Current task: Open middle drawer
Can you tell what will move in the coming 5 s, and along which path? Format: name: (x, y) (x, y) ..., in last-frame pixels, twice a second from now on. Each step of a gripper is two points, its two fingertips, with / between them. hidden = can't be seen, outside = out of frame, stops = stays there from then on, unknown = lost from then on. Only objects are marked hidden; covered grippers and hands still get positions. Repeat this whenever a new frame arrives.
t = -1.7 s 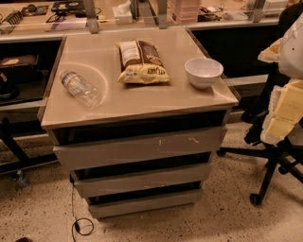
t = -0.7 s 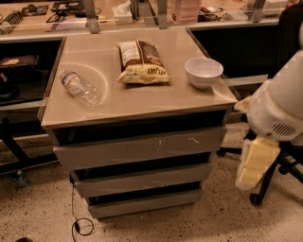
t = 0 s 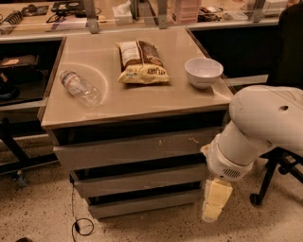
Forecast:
grey wooden drawer: (143, 177) (143, 177) (143, 177) (143, 177) (143, 177) (143, 177) (143, 177) (143, 177) (143, 177) (143, 179) (144, 186)
robot gripper: (208, 219)/(202, 150) (205, 223)/(200, 157) (193, 229)/(190, 170) (188, 227)/(186, 173) (185, 222)/(185, 172) (184, 215)/(184, 168) (183, 208)/(184, 164) (184, 205)/(185, 162) (185, 206)/(186, 164) (188, 213)/(188, 169) (195, 228)/(196, 181)

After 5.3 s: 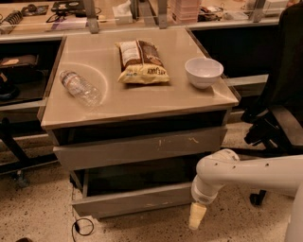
grey wooden drawer: (144, 186) (144, 186) (144, 187) (144, 187) (144, 188) (145, 193) (146, 196) stops
robot gripper: (193, 227)/(194, 180) (187, 221)/(187, 175) (185, 221)/(186, 176) (186, 226)/(186, 180) (187, 230)/(187, 185) (194, 239)/(194, 194) (202, 240)/(201, 201) (200, 240)/(199, 199) (197, 240)/(197, 195) (194, 240)/(193, 198) (193, 240)/(192, 199)

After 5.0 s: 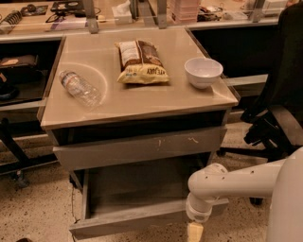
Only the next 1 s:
robot gripper: (193, 240)/(192, 199) (199, 240)/(196, 205) (204, 240)/(200, 207)

